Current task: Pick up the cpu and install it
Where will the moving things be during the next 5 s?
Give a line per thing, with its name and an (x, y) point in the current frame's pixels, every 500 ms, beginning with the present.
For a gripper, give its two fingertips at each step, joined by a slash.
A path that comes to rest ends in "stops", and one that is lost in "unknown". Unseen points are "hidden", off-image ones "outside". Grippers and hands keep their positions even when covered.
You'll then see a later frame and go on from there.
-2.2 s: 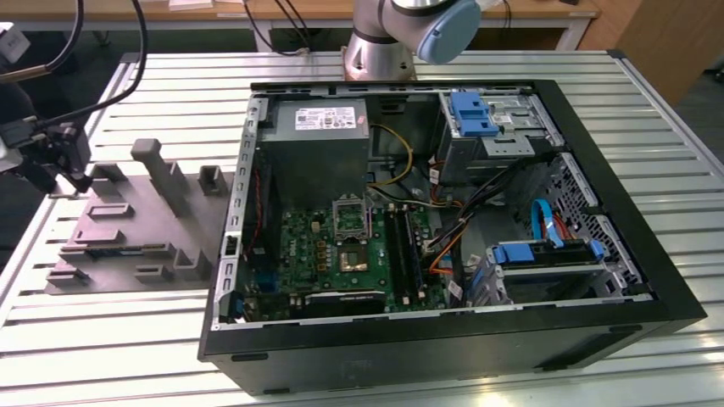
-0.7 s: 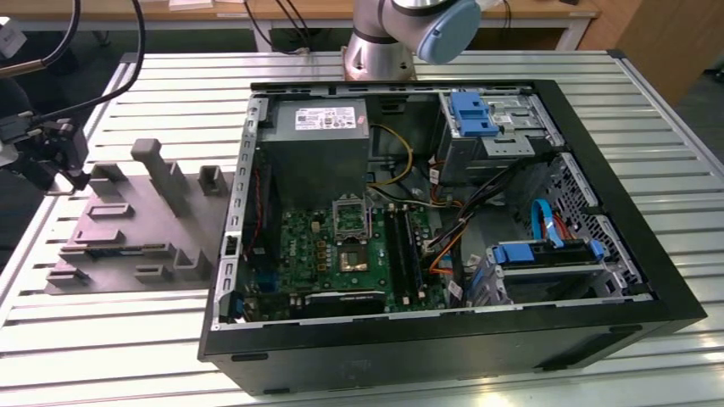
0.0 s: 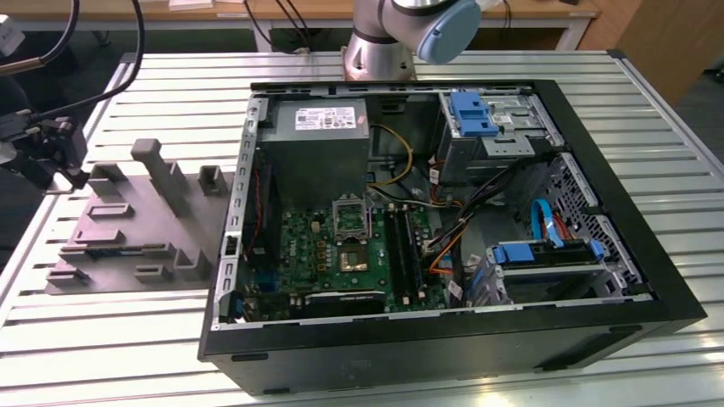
square silver CPU: (60, 188) (59, 187) (57, 186) (56, 185) (56, 184) (54, 184) (53, 183) (52, 181) stops

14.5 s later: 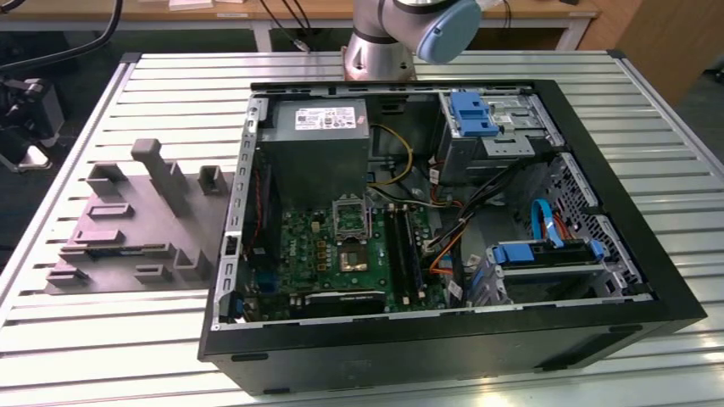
square silver CPU: (32, 163) (31, 161) (30, 160) (30, 159) (29, 158) (28, 157) (27, 156) (25, 155) (24, 154) stops
gripper: (62, 170)/(29, 172) (61, 169)/(28, 171) (60, 168)/(27, 170) (59, 167)/(27, 169) (58, 166)/(26, 168) (57, 165)/(25, 167) (56, 164)/(23, 166) (55, 163)/(22, 165) (54, 162)/(21, 164) stops

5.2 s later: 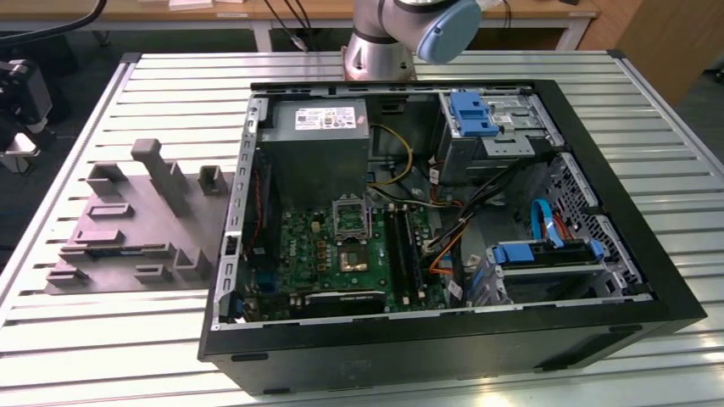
square silver CPU: (20, 149) (18, 145) (14, 142) (11, 138) (8, 134) (6, 130) (3, 126) (1, 122) stops
gripper: (50, 157)/(17, 159) (47, 154)/(13, 156) (43, 150)/(9, 152) (39, 146)/(5, 148) (34, 140)/outside (30, 136)/outside (27, 132)/outside stops

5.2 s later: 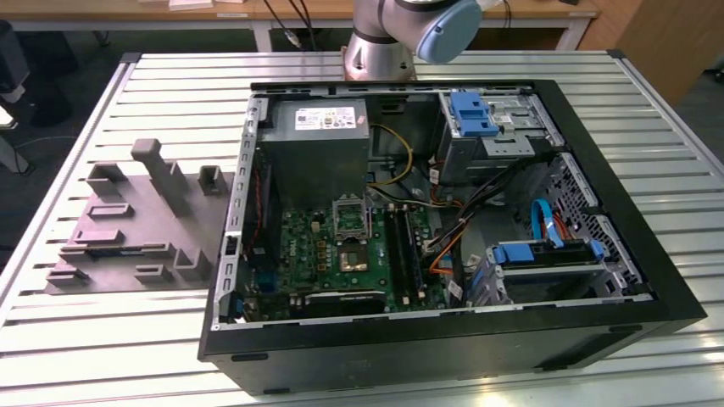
square silver CPU: (0, 119) (0, 119) (2, 119) (4, 119) (5, 119) (6, 119) (7, 119) (8, 119) (10, 119) (13, 119) (16, 119)
gripper: (28, 131)/outside (30, 131)/outside (32, 131)/outside (33, 131)/outside (34, 131)/outside (36, 131)/outside (37, 131)/(1, 133) (38, 131)/(2, 133) (39, 131)/(3, 132) stops

